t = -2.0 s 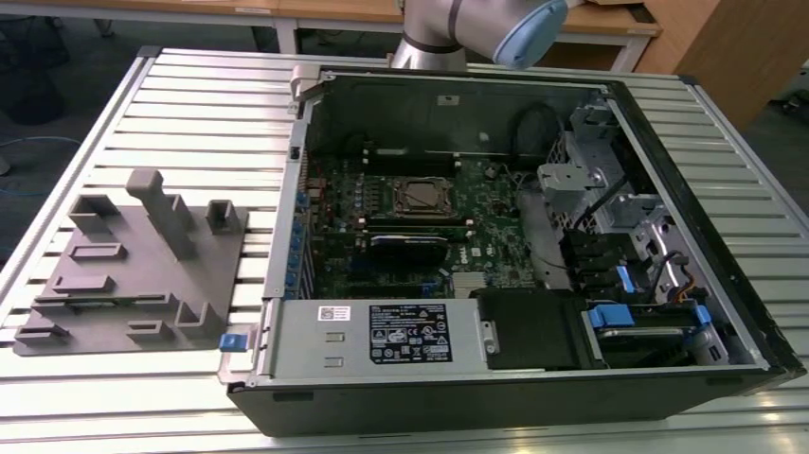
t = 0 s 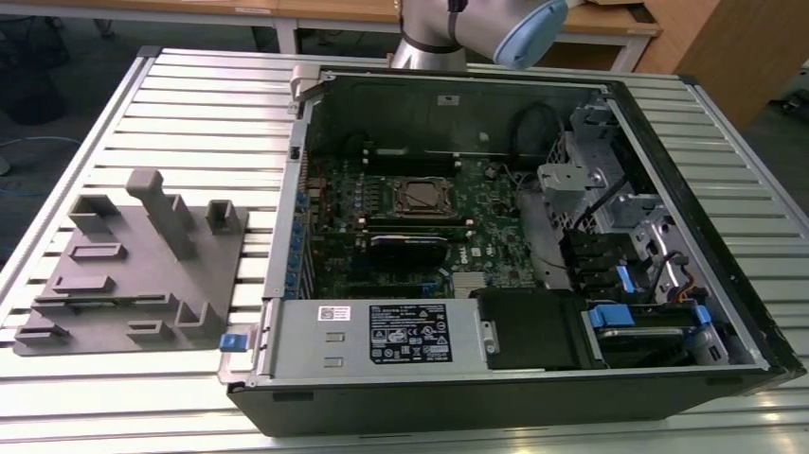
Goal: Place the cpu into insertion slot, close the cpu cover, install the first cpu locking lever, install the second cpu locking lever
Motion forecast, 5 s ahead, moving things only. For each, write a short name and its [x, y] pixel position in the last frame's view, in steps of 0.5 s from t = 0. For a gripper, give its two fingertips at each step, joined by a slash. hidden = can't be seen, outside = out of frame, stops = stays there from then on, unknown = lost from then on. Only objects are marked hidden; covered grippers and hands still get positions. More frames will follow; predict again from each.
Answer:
gripper: [456, 27]/[456, 27] [456, 31]/[455, 31] [455, 31]/[455, 31] [455, 31]/[454, 31] [455, 31]/[454, 31] [450, 32]/[449, 32] [449, 32]/[448, 32] [441, 33]/[441, 33] stops

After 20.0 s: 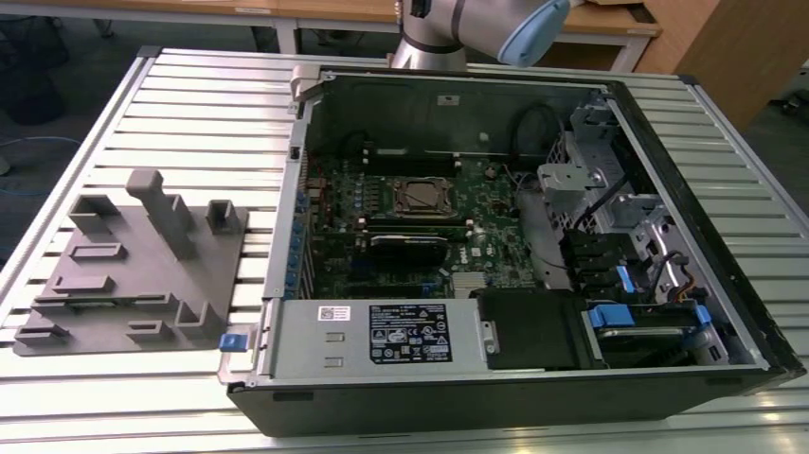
gripper: [421, 33]/[420, 33] [421, 34]/[421, 34] [421, 35]/[420, 34] [421, 36]/[420, 36] [423, 37]/[422, 37] [425, 39]/[425, 39] [425, 42]/[425, 42] [425, 42]/[425, 42] [425, 48]/[424, 48] [425, 58]/[424, 58] [424, 66]/[423, 66]

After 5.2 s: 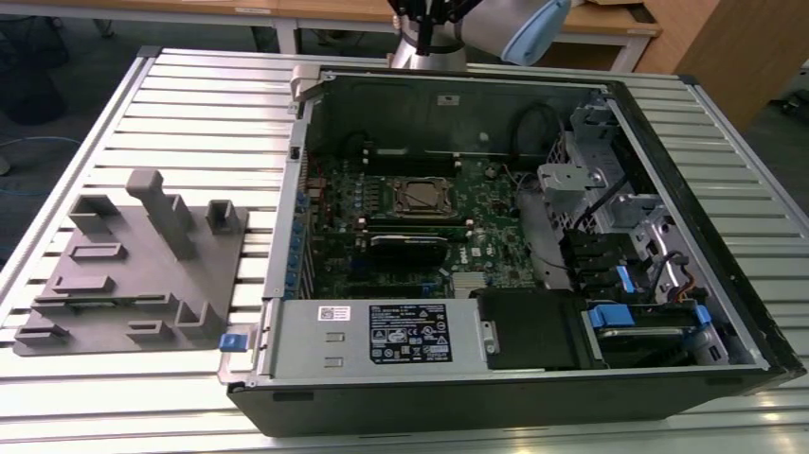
gripper: [424, 69]/[423, 69] [423, 76]/[422, 76] [422, 82]/[422, 82] [421, 89]/[421, 89] [421, 95]/[420, 95] [420, 101]/[420, 101] [419, 107]/[419, 107] [419, 108]/[419, 108] [427, 109]/[426, 109] [431, 111]/[431, 111] [432, 118]/[432, 118]

